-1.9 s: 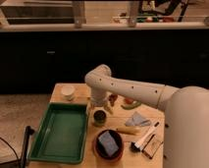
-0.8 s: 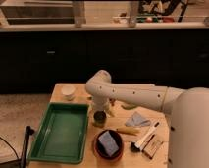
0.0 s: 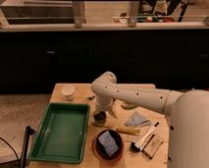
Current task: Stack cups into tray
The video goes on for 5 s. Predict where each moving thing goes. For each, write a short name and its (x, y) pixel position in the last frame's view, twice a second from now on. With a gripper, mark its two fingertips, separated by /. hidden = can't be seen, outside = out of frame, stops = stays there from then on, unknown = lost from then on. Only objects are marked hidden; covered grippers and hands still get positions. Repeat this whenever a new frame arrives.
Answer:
green cup: (100, 119) (100, 119) (100, 119) (100, 119) (100, 119) (101, 119) (101, 119) (100, 118) (98, 117) (97, 116) (95, 115)
robot's right gripper: (114, 116)/(92, 116) (113, 117)/(91, 117) (111, 118)/(90, 118) (111, 119)/(90, 120) (105, 120)/(97, 120) (102, 120)/(101, 120) (102, 119)/(101, 119) (102, 119)/(101, 119) (102, 118)/(100, 118) (102, 117)/(101, 117) (103, 115)/(102, 115)

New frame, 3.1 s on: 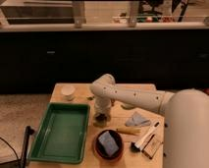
green cup: (101, 119) (100, 118) (98, 117) (97, 116) (95, 115) (94, 114) (92, 113) (90, 111) (89, 110) (87, 109) (86, 108)
robot's right gripper: (102, 119)/(101, 119) (102, 119)/(101, 119) (102, 118)/(100, 118) (102, 117)/(101, 117) (104, 115)/(102, 115) (104, 112)/(103, 112) (104, 111)/(102, 111) (100, 108)/(99, 108) (94, 108)/(92, 108) (92, 107)/(90, 107) (87, 107)/(86, 107)

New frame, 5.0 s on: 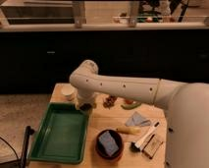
green cup: (86, 108) (84, 110) (83, 112) (81, 114) (79, 115) (78, 117) (76, 119) (74, 121) (73, 123) (71, 122) (69, 120)
robot's right gripper: (87, 107)/(86, 107) (85, 108)/(84, 108) (82, 111)/(81, 111) (80, 114)/(78, 114) (78, 117)/(77, 117) (78, 119)/(76, 120) (78, 122)/(77, 122) (79, 124)/(78, 124) (76, 123)/(74, 124) (71, 122)/(69, 123) (69, 120)/(67, 120)

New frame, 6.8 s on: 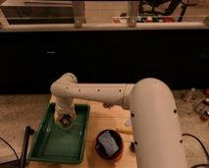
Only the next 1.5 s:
robot's right gripper: (75, 117)/(52, 124) (74, 118)/(52, 125) (74, 117)/(51, 124) (72, 113)/(48, 122)

